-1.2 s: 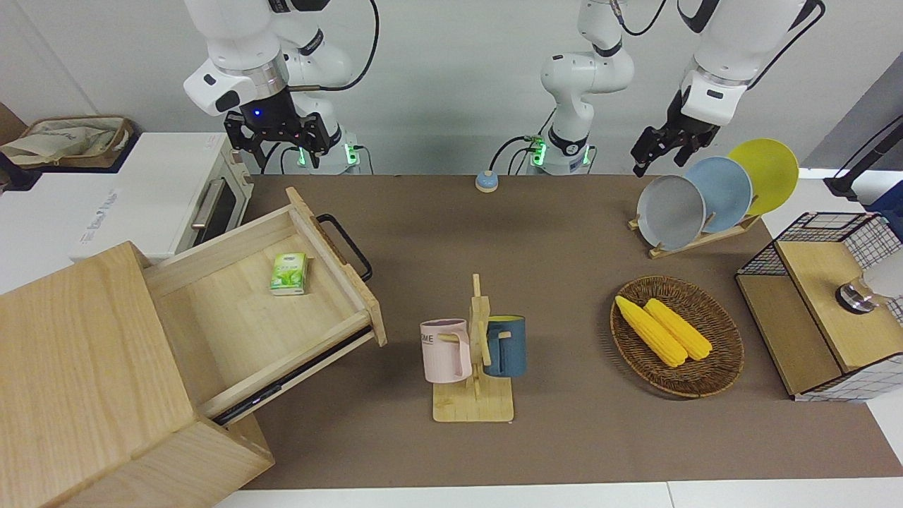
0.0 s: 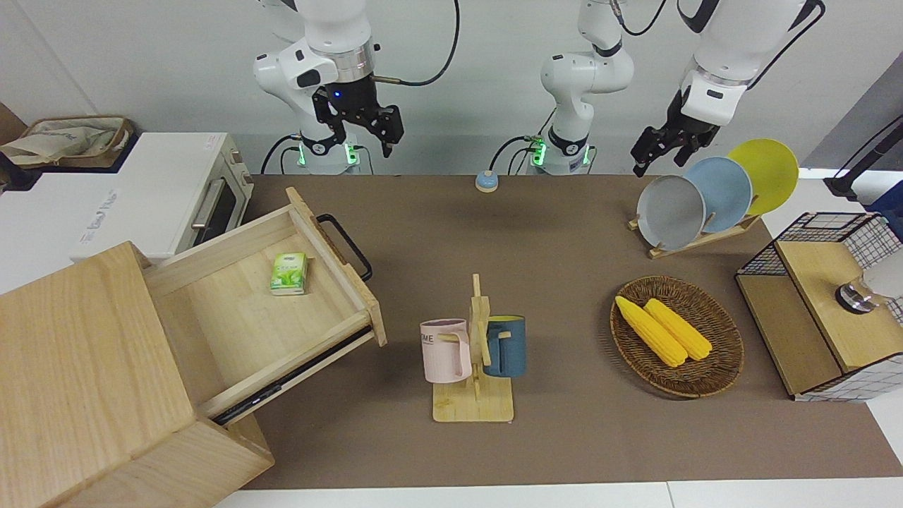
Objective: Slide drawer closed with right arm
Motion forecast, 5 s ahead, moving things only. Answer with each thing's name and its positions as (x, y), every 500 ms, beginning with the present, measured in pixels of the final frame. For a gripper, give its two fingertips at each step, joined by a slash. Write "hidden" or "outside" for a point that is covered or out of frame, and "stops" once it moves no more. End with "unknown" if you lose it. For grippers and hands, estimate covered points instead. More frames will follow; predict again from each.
wooden drawer with black handle: (260, 305) (260, 305) (260, 305) (260, 305) (260, 305) (260, 305) (260, 305) (229, 322) (198, 339) (167, 357) (137, 374)
small green box: (289, 274) (289, 274) (289, 274) (289, 274) (289, 274) (289, 274) (289, 274) (256, 291) (222, 307) (188, 324) (171, 333)
left gripper: (339, 144)/(387, 157) (383, 160)/(420, 178) (404, 176)/(421, 185) (416, 195)/(418, 203) (404, 213)/(404, 220) (380, 229)/(382, 238) (357, 246)/(361, 255) (328, 264)/(332, 274) (298, 282)/(304, 293) (269, 300)/(275, 311) (240, 315)/(246, 326)

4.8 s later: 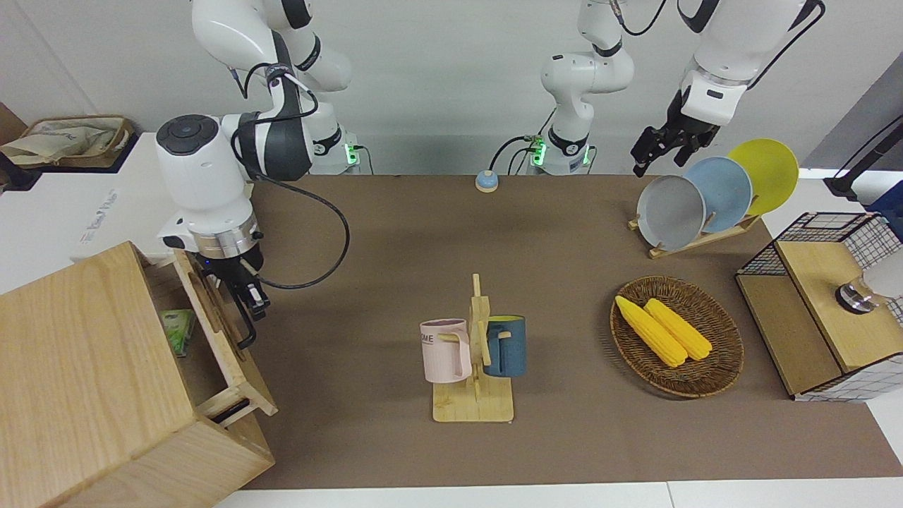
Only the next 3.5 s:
wooden drawer with black handle: (150, 367) (119, 384) (107, 391) stops
left gripper: (253, 309)/(258, 320) (224, 324)/(229, 335) (214, 332)/(220, 343) (222, 323)/(230, 336) (242, 288)/(266, 307) (252, 243)/(298, 263) (248, 208)/(297, 222) (243, 174)/(297, 181)

